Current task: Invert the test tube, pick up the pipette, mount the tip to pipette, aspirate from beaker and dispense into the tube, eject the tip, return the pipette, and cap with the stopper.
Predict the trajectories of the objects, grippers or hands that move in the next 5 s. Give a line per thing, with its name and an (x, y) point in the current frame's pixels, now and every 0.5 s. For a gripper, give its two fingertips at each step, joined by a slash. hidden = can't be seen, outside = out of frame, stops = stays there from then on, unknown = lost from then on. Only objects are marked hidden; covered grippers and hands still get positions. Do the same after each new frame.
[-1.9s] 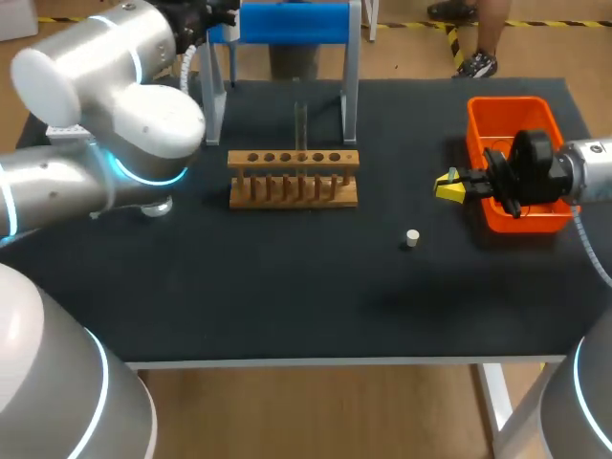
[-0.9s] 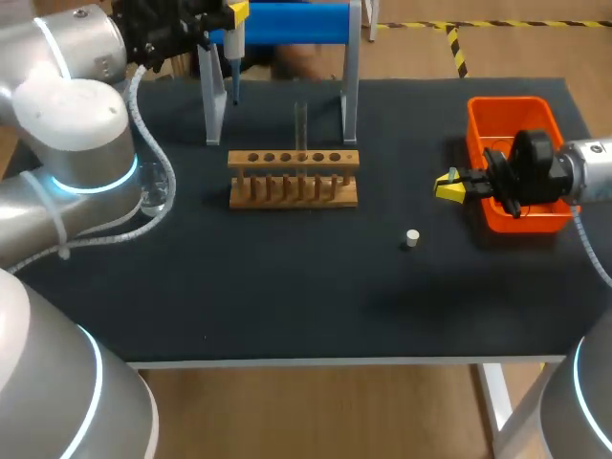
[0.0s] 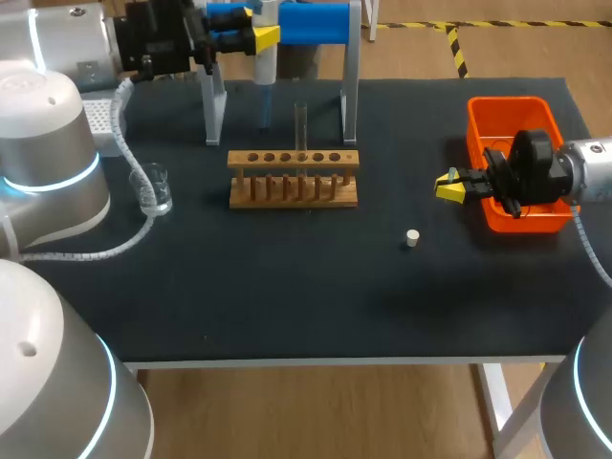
white and blue pipette: (266, 52) (293, 49) (314, 49) (326, 50) (327, 50) (327, 50) (327, 50) (324, 51) (322, 51) stops
robot's left gripper: (275, 19)/(280, 28) (306, 10)/(311, 20) (330, 7)/(335, 18) (339, 9)/(344, 20) (339, 10)/(344, 20) (339, 10)/(344, 20) (339, 10)/(344, 20) (339, 10)/(344, 20) (333, 10)/(337, 20) stops

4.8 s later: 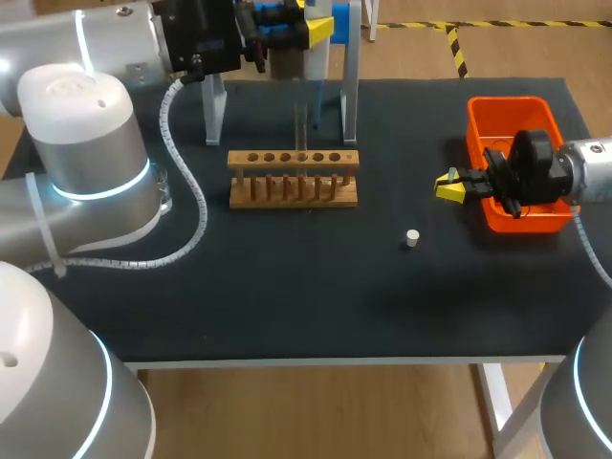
translucent blue pipette tip: (449, 183) (449, 183) (427, 181) (398, 177) (373, 169) (350, 159) (331, 155) (321, 151) (316, 147) (314, 144) (312, 141)
robot's right gripper: (434, 190)/(433, 188) (434, 190)/(433, 188) (413, 190)/(411, 188) (383, 184)/(382, 181) (357, 179)/(357, 176) (335, 166)/(334, 163) (316, 163)/(315, 161) (305, 159)/(305, 156) (300, 155)/(299, 153) (298, 152)/(297, 150) (297, 148)/(296, 145)

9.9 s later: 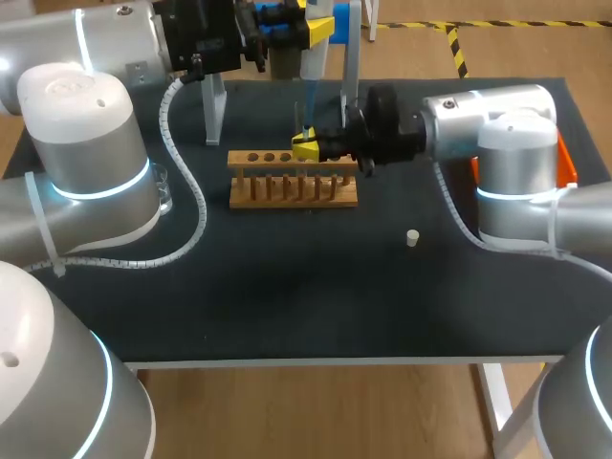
translucent blue pipette tip: (305, 142) (307, 140) (309, 139) (314, 139) (317, 138) (315, 131) stops
robot's right gripper: (289, 149)/(289, 146) (293, 148)/(292, 146) (293, 144)/(292, 142) (298, 145)/(297, 143) (301, 147)/(300, 144) (298, 137)/(298, 134) (297, 127)/(296, 125) (313, 167)/(306, 137) (360, 196)/(349, 154) stops

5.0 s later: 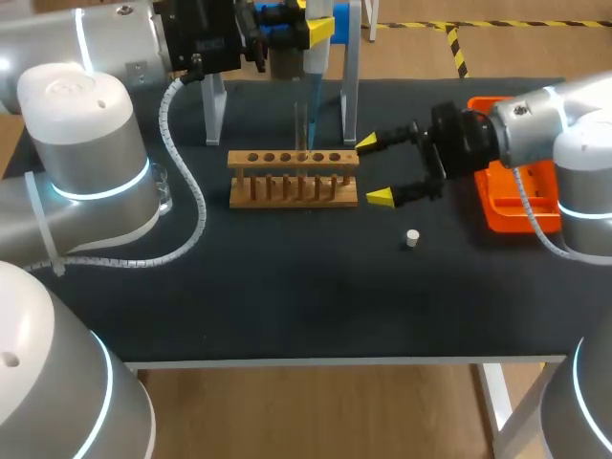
white and blue pipette: (318, 47) (225, 52) (162, 64) (118, 80) (119, 79) stops
translucent blue pipette tip: (312, 135) (228, 140) (175, 150) (142, 163) stops
robot's left gripper: (328, 11)/(333, 20) (235, 19)/(243, 29) (153, 48)/(161, 57) (119, 62)/(127, 71) (125, 60)/(132, 68) stops
robot's right gripper: (364, 197)/(353, 155) (364, 197)/(353, 155) (363, 197)/(353, 155) (364, 197)/(353, 155) (364, 197)/(353, 155) (364, 197)/(353, 155) (364, 197)/(353, 155) (328, 200)/(322, 160) (266, 220)/(270, 176) (233, 223)/(246, 180) (211, 215)/(228, 175)

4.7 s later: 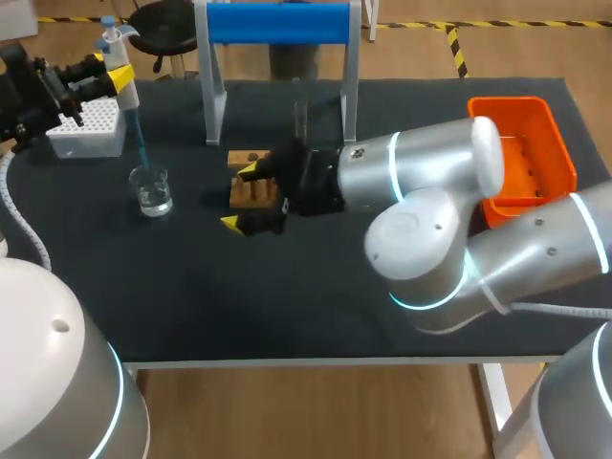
white and blue pipette: (121, 76) (121, 76) (121, 76) (121, 76) (121, 77) (119, 81) (123, 91) (128, 102) (131, 110) (132, 113) (132, 117)
translucent blue pipette tip: (145, 161) (145, 161) (145, 161) (145, 161) (144, 161) (142, 163) (144, 170) (148, 177) (150, 183) (151, 187) (152, 190)
robot's left gripper: (124, 57)/(131, 66) (124, 57)/(131, 66) (124, 57)/(131, 66) (124, 57)/(131, 66) (124, 57)/(131, 66) (121, 62)/(128, 71) (128, 75)/(135, 84) (134, 87)/(140, 95) (132, 94)/(139, 103) (134, 98)/(140, 106) (134, 99)/(140, 107)
robot's right gripper: (222, 221)/(236, 180) (202, 212)/(220, 173) (192, 212)/(211, 173) stops

